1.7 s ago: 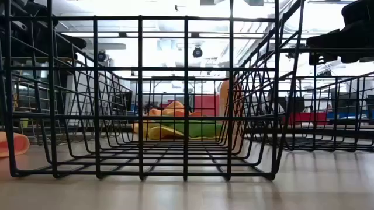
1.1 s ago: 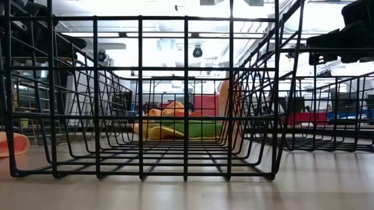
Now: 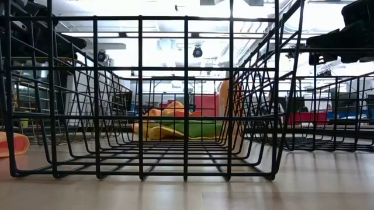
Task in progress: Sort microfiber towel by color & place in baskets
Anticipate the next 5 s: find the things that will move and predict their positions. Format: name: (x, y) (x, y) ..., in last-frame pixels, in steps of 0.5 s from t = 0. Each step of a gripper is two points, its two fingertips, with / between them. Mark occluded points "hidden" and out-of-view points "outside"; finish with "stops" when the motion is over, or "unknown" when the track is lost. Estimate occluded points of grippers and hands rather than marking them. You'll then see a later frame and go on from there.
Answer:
robot's right gripper: (308, 43)/(308, 43) (308, 43)/(308, 43) (308, 43)/(308, 43) (308, 43)/(308, 43) (308, 43)/(308, 43) (297, 40)/(297, 40) outside outside (218, 5)/(218, 5) (161, 46)/(165, 51) (166, 97)/(181, 98)

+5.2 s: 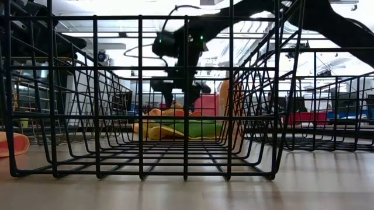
orange towel: (168, 116) (168, 98) (205, 40) (297, 40) (308, 82) (315, 103) (326, 117) (328, 120) stops
robot's right gripper: (167, 110)/(183, 110) (172, 97)/(173, 98) outside (262, 2)/(262, 2) (299, 50)/(299, 50) (333, 10)/(319, 38) outside outside outside outside outside

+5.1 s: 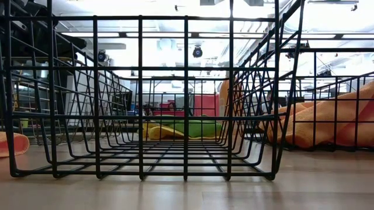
green towel: hidden (318, 28) (167, 40) (161, 63) (156, 86) (151, 105) (148, 106) (148, 106) (148, 106) (148, 106) (150, 111)
green towel: (187, 127) (187, 127) (187, 127) hidden hidden hidden hidden hidden hidden (155, 41) (174, 36)
robot's right gripper: outside outside outside outside (170, 20)/(170, 21) outside/(171, 23) (155, 77)/(174, 82) (162, 117)/(179, 116) (171, 116)/(173, 116) (168, 4)/(168, 5) outside

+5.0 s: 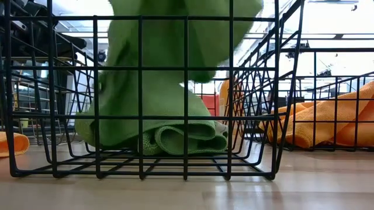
green towel: (150, 111) (152, 121) (152, 124) stops
green towel: (174, 36) (178, 68) (165, 101) (160, 114) stops
robot's left gripper: (84, 36)/(84, 36) (84, 36)/(84, 36) (84, 36)/(84, 36) (86, 28)/(86, 28) outside outside outside outside outside outside outside
robot's right gripper: outside (168, 32)/(168, 33) outside/(158, 2) outside (307, 1)/(303, 12) (296, 2)/(297, 18) (295, 12)/(295, 26) (287, 15)/(288, 28) (286, 16)/(288, 28) (286, 17)/(287, 29) (283, 18)/(284, 29)

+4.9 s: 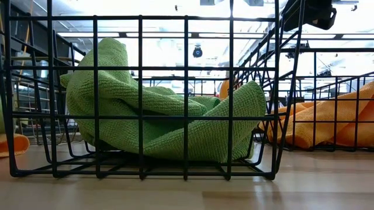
green towel: (1, 117) (3, 114) (3, 114) (23, 91) (117, 9) (165, 41) (175, 50) (181, 59) (187, 68) stops
robot's left gripper: outside outside outside outside outside outside outside (205, 52)/(205, 51) outside outside outside
robot's right gripper: (283, 18)/(284, 29) (282, 26)/(284, 35) (281, 27)/(283, 36) (281, 28)/(283, 36) (282, 31)/(284, 39) (282, 31)/(284, 39) (283, 32)/(284, 39) outside/(287, 11) outside outside outside

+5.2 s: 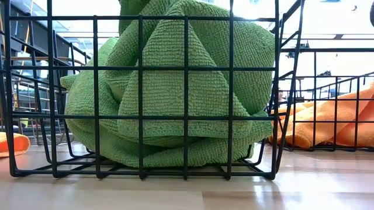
yellow towel: hidden hidden (241, 2) (98, 9) (74, 56) (49, 117) (47, 124) stops
orange towel: (11, 144) (11, 144) (11, 144) (11, 144) (11, 144) (11, 144) (11, 144) (11, 144) (9, 145) (2, 148) hidden
robot's right gripper: outside outside outside outside (82, 21)/(86, 29) (106, 26)/(119, 47) (206, 44)/(204, 53) (258, 29)/(263, 48) (260, 19)/(266, 41) outside/(270, 23) outside

